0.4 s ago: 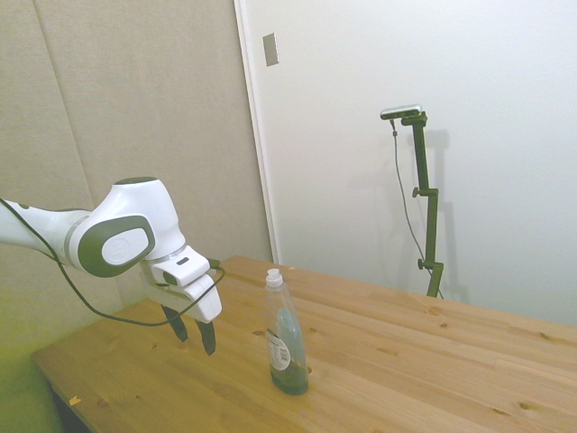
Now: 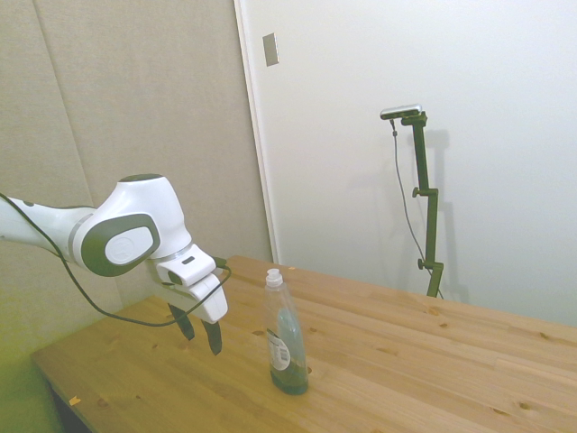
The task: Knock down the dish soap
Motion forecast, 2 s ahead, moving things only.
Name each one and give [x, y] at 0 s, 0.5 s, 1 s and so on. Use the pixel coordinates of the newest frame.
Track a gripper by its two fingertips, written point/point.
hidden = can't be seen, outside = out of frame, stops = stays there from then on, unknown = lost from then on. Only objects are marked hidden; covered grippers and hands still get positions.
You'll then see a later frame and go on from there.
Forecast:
clear dish soap bottle with blue-green liquid: [285, 339] [285, 339] [285, 339] [289, 336] [330, 341]
gripper: [214, 345]/[191, 332] [237, 351]/[218, 337] [259, 339]/[249, 331] [271, 316]/[269, 315] [302, 289]/[302, 289]

